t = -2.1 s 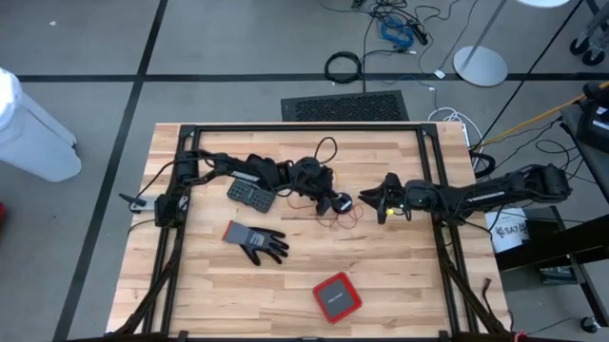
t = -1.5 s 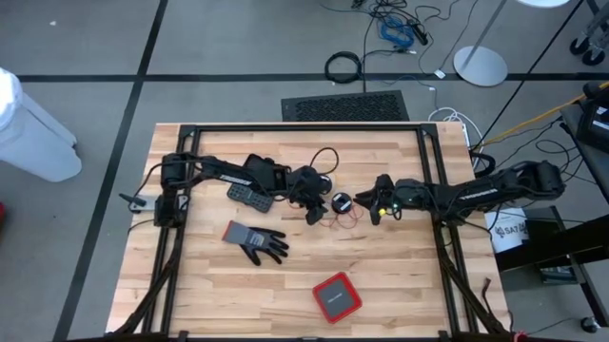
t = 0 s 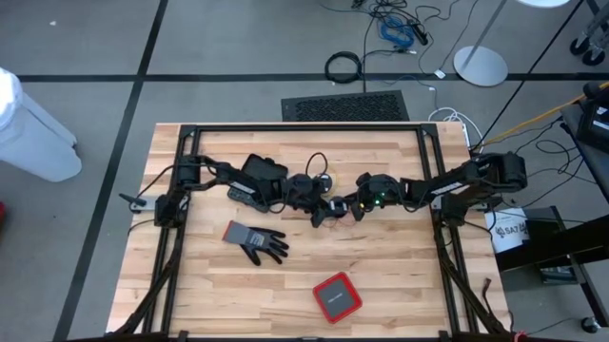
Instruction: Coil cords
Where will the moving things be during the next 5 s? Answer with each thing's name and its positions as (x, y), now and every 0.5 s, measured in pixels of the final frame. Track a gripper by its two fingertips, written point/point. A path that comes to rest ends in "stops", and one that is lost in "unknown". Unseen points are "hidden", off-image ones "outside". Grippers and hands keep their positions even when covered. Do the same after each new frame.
robot's left gripper: (332, 207)/(335, 214) (330, 208)/(333, 215) (330, 209)/(333, 217) (331, 212)/(333, 221) (329, 209)/(330, 218) (327, 203)/(329, 212) (325, 197)/(328, 204) (322, 196)/(328, 201) (332, 202)/(337, 205) (333, 208)/(336, 211) (338, 210)/(338, 210)

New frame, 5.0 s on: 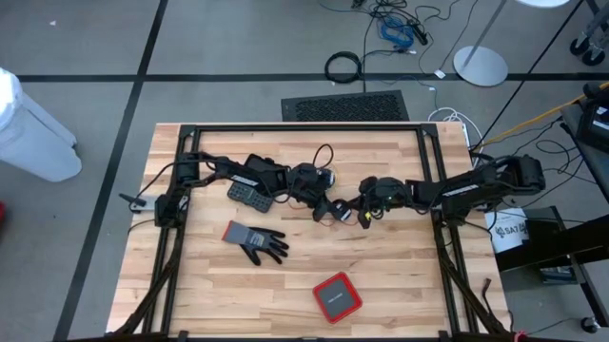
spool of red wire: (340, 209) (341, 205) (347, 203) (352, 203) (353, 204) (348, 215) (334, 243) (322, 256) (315, 263) (329, 245) (343, 226)
robot's left gripper: (338, 210)/(338, 210) (336, 207)/(336, 207) (341, 205)/(341, 205) (346, 205)/(346, 205) (347, 202)/(347, 202) (341, 219)/(341, 219) (320, 243)/(320, 243) (282, 273)/(282, 273) (322, 248)/(322, 248) (338, 229)/(338, 229) (342, 223)/(342, 223)
robot's right gripper: (345, 204)/(345, 204) (354, 193)/(355, 188) (356, 196)/(356, 190) (356, 191)/(356, 186) (356, 198)/(356, 193) (356, 203)/(356, 198) (355, 216)/(354, 211) (346, 219)/(346, 214) (343, 219)/(343, 214) (346, 201)/(346, 196) (342, 192)/(343, 187)

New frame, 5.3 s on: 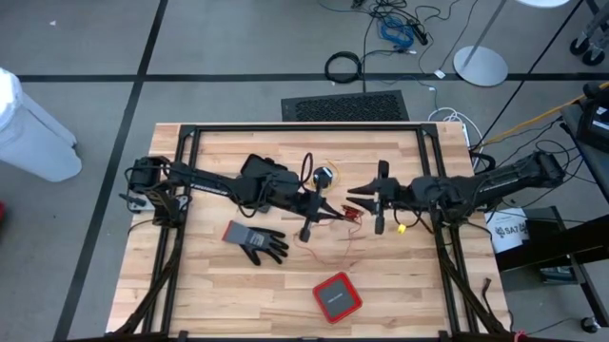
spool of red wire: (351, 215) (350, 209) (350, 204) (350, 203) (350, 204) (350, 204) (354, 195) (362, 183) stops
robot's left gripper: (344, 215)/(344, 215) (344, 212)/(344, 212) (343, 206)/(343, 206) (345, 206)/(345, 206) (345, 207)/(345, 207) (345, 209)/(345, 209) (345, 194)/(345, 204) (339, 174)/(341, 192) (353, 201)/(355, 216) (361, 206)/(363, 218) (360, 203)/(362, 210)
robot's right gripper: (347, 197)/(348, 191) (347, 198)/(347, 194) (351, 197)/(352, 191) (352, 200)/(352, 195) (352, 197)/(352, 197) (348, 198)/(348, 198) (351, 191)/(351, 191) (367, 172)/(367, 172) stops

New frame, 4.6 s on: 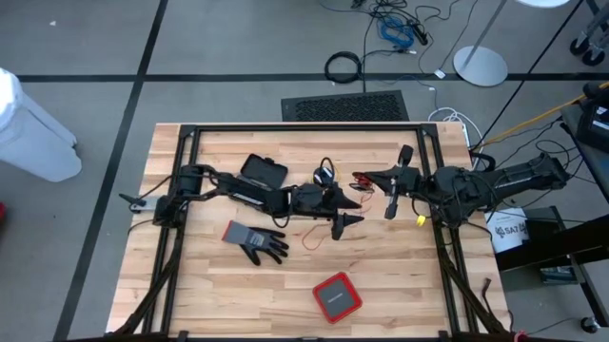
spool of red wire: (362, 181) (362, 181) (363, 181) (367, 170) (372, 160) (373, 158) (373, 162) (373, 167) (369, 171) (362, 175) (360, 177)
robot's left gripper: (362, 206)/(364, 217) (361, 208)/(361, 209) (333, 216)/(333, 216) (293, 216)/(293, 216) (279, 233)/(279, 233) (274, 241)/(273, 252) (329, 206)/(331, 222) (358, 185)/(361, 201) (370, 185)/(373, 201) (373, 191)/(374, 205) (370, 188)/(371, 193)
robot's right gripper: (364, 174)/(364, 174) (364, 174)/(364, 174) (366, 172)/(366, 172) (373, 162)/(373, 162) (380, 150)/(380, 150) (381, 149)/(381, 149) (381, 154)/(381, 154) (381, 157)/(381, 157) (376, 162)/(376, 162) (369, 166)/(369, 166) (368, 167)/(368, 167)

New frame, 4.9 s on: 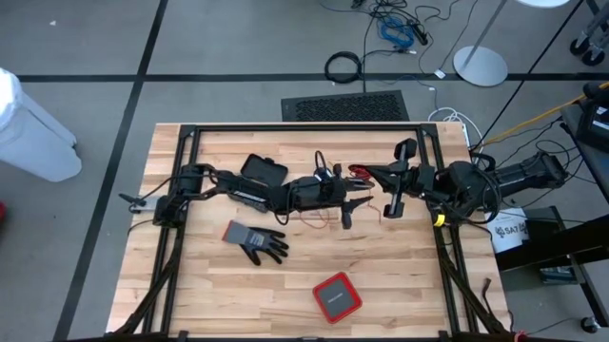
spool of red wire: (361, 177) (360, 177) (362, 179) (364, 183) (364, 184) (359, 176) (349, 167) (342, 164) (338, 162) (346, 167) (352, 169)
robot's left gripper: (371, 187)/(373, 196) (362, 183)/(362, 183) (348, 171)/(348, 171) (326, 159)/(326, 159) (323, 158)/(323, 158) (328, 167)/(328, 167) (335, 180)/(335, 180) (344, 193)/(344, 193) (351, 180)/(351, 180) (340, 168)/(340, 168) (334, 161)/(334, 161)
robot's right gripper: (368, 167)/(368, 167) (364, 167)/(364, 167) (366, 169)/(366, 169) (366, 175)/(366, 175) (365, 174)/(365, 174) (357, 170)/(357, 170) (347, 159)/(347, 159) (340, 153)/(340, 153) (342, 153)/(342, 153) (351, 158)/(351, 158) (358, 163)/(358, 163)

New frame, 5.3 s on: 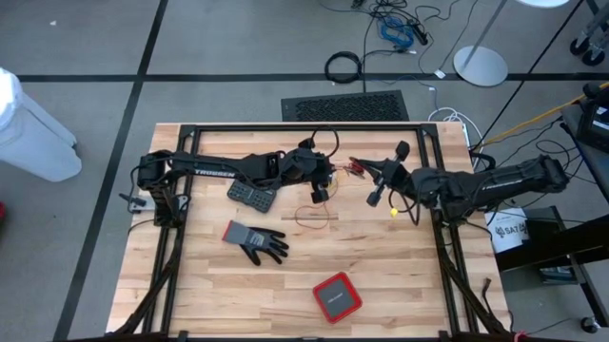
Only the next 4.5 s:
robot's left gripper: (333, 163)/(335, 168) (342, 168)/(344, 183) (357, 171)/(362, 184) (355, 172)/(362, 185) (360, 171)/(364, 179) (361, 174)/(363, 179) (352, 193)/(352, 193) (327, 219)/(327, 219) (305, 232)/(305, 233) (285, 254)/(285, 255)

